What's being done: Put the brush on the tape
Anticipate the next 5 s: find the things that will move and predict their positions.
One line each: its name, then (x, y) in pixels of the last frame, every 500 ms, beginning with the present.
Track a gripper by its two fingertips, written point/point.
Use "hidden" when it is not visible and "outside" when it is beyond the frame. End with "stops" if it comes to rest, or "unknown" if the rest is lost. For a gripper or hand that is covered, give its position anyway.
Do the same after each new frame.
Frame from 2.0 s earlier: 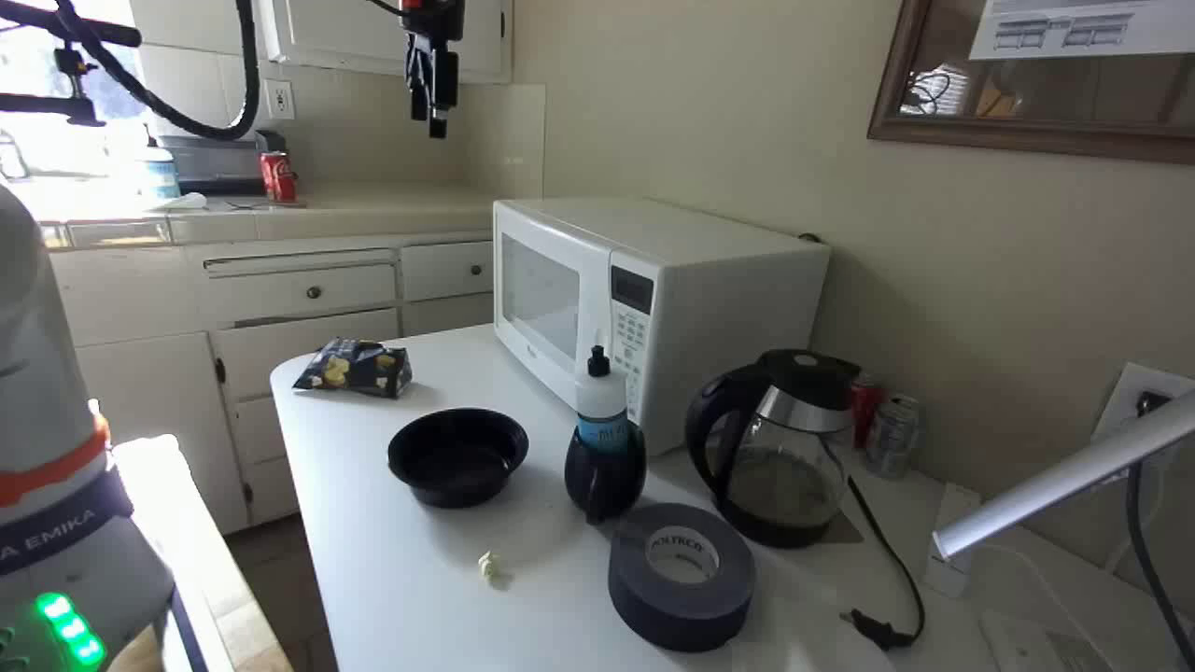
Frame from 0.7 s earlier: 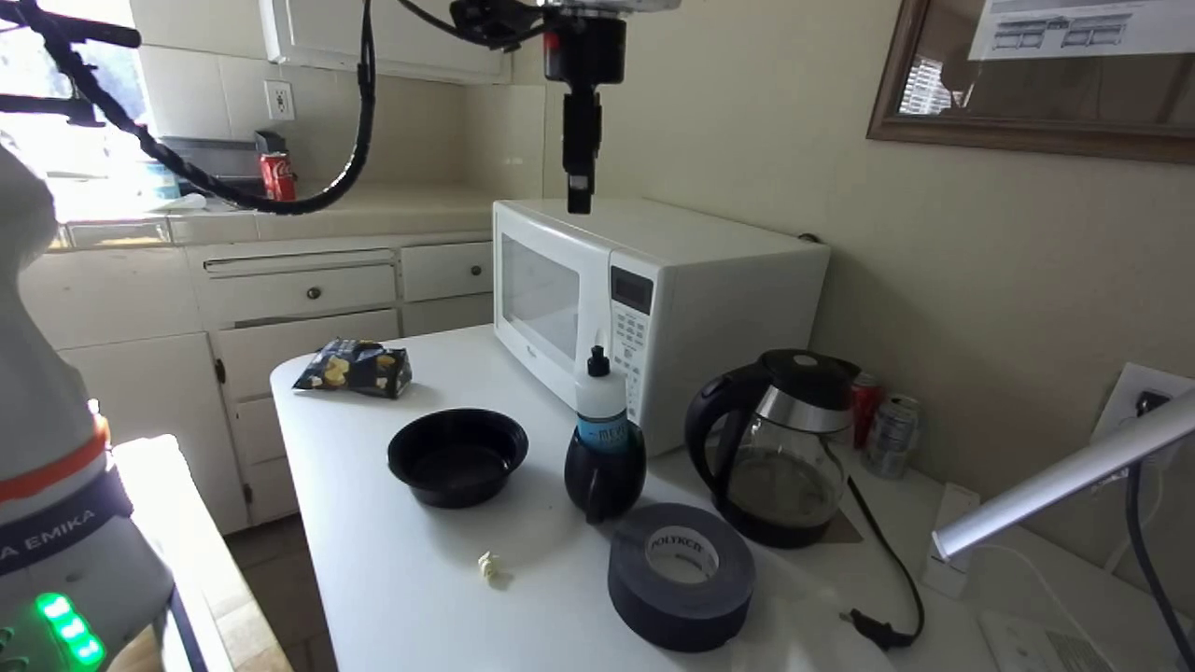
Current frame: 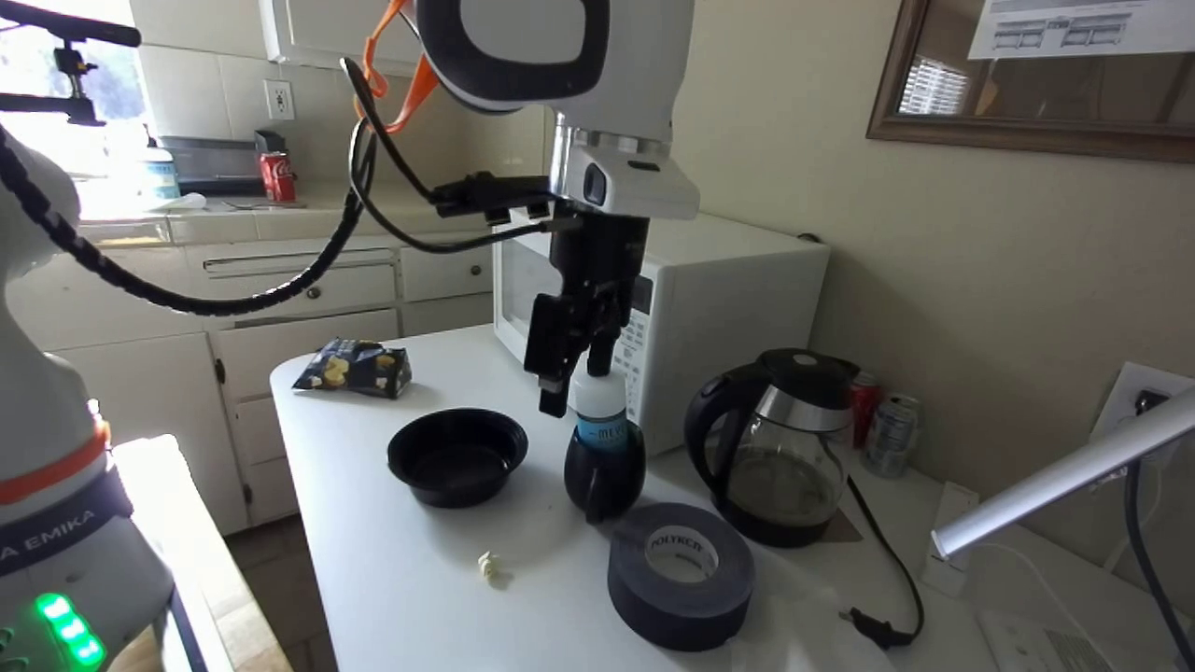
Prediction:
gripper: (557, 411)/(598, 374) (567, 400)/(605, 364) (545, 515)/(593, 469) outside/(555, 652) outside/(558, 651) outside outside outside/(558, 651) outside/(566, 657) outside outside

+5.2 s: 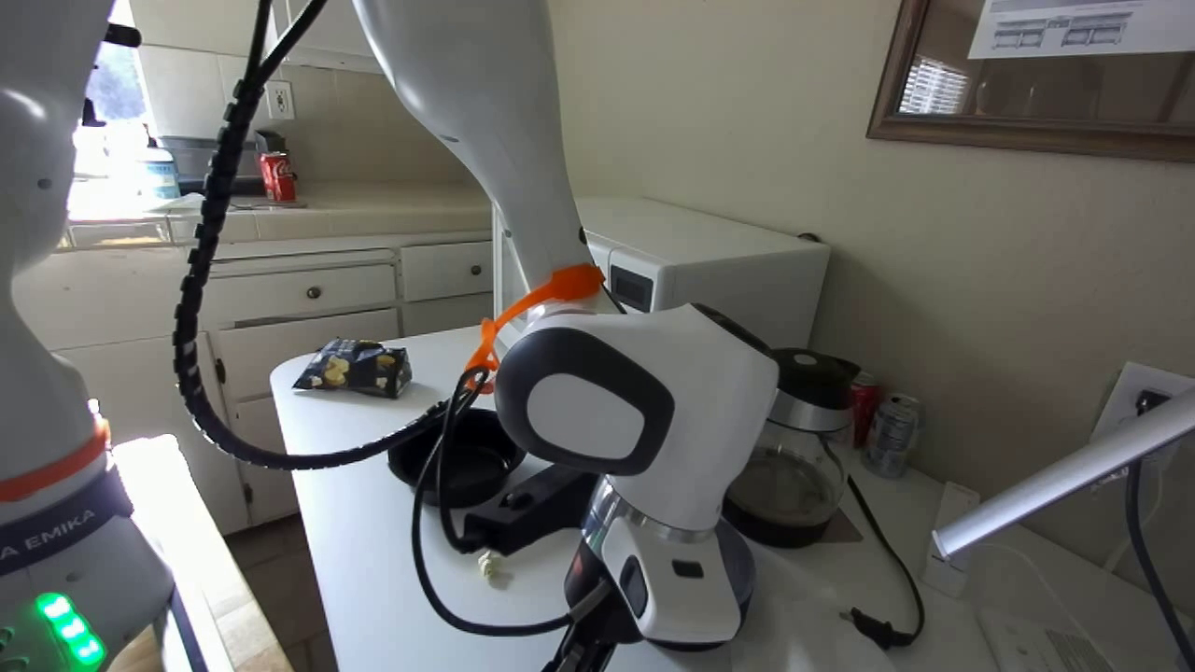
white and green scrub brush: hidden (510, 664) (536, 608) (547, 580) (545, 579) hidden hidden (579, 541) (620, 518) (667, 493) (675, 538)
gripper: outside (550, 663)/(561, 648) (570, 582)/(580, 567) (583, 561)/(594, 546) (587, 557)/(598, 542) (606, 533)/(616, 519) (598, 542)/(608, 527) (604, 521)/(613, 507) (665, 473)/(674, 458) (699, 462)/(707, 447) (704, 506)/(712, 492)

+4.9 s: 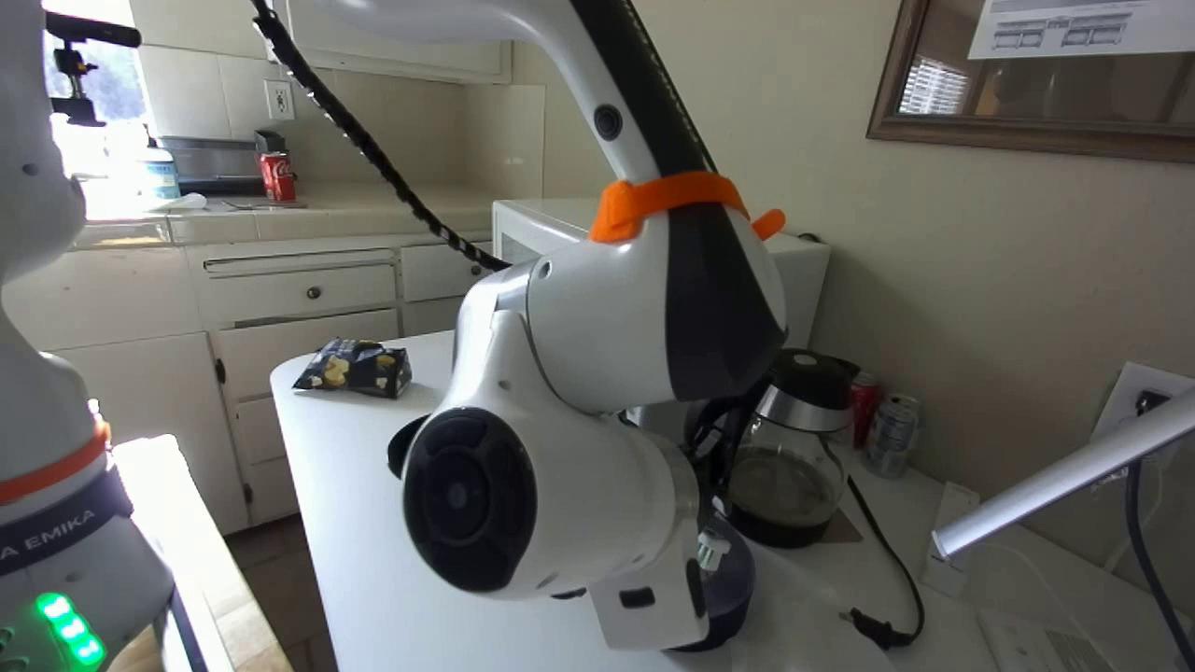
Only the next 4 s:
white and green scrub brush: (674, 534) (682, 562) stops
gripper: (703, 500)/(711, 486) (708, 530)/(716, 515) (699, 558)/(729, 504) (689, 571)/(731, 495) (679, 565)/(722, 488) (659, 585)/(710, 506) (660, 568)/(712, 490) (667, 546)/(718, 472) (617, 583)/(664, 505)

